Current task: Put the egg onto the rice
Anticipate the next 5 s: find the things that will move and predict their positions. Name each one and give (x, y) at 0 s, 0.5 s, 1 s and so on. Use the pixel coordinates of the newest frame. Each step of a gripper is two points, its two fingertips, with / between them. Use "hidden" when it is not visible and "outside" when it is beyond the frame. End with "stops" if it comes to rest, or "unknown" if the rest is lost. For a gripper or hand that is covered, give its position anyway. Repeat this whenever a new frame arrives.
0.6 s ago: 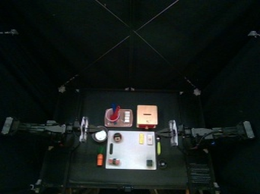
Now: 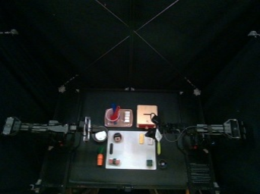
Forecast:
yellow toy egg slice: (141, 139) (141, 139) (141, 139) (141, 139) (141, 139) (142, 139) (142, 139) (143, 139) (150, 140) stops
robot's left gripper: (103, 130)/(103, 130) (103, 128)/(103, 128) (103, 124)/(103, 124) stops
robot's right gripper: (146, 134)/(146, 134) (151, 134)/(151, 134) (147, 136)/(152, 136) (138, 136)/(146, 136) (136, 138)/(144, 137) (136, 138)/(144, 137) (136, 138)/(142, 138) (141, 138)/(147, 138) (147, 139)/(152, 139) stops

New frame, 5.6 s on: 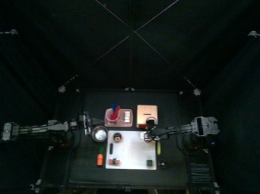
yellow toy egg slice: (150, 139) (150, 139) (150, 139) (150, 139) (150, 139) (148, 140) (138, 144) (128, 149) (125, 150) stops
white toy rice block: (150, 140) (150, 140) (150, 140) (150, 140) (150, 140) (148, 140) hidden hidden (126, 151) stops
robot's right gripper: (146, 138)/(152, 138) (144, 138)/(152, 137) (143, 137)/(151, 137) (143, 137)/(151, 137) (143, 139)/(150, 139) (141, 140)/(148, 140) (130, 149)/(137, 148) (121, 150)/(129, 150) (120, 150)/(127, 149) (120, 150)/(129, 149) (128, 143)/(136, 139)

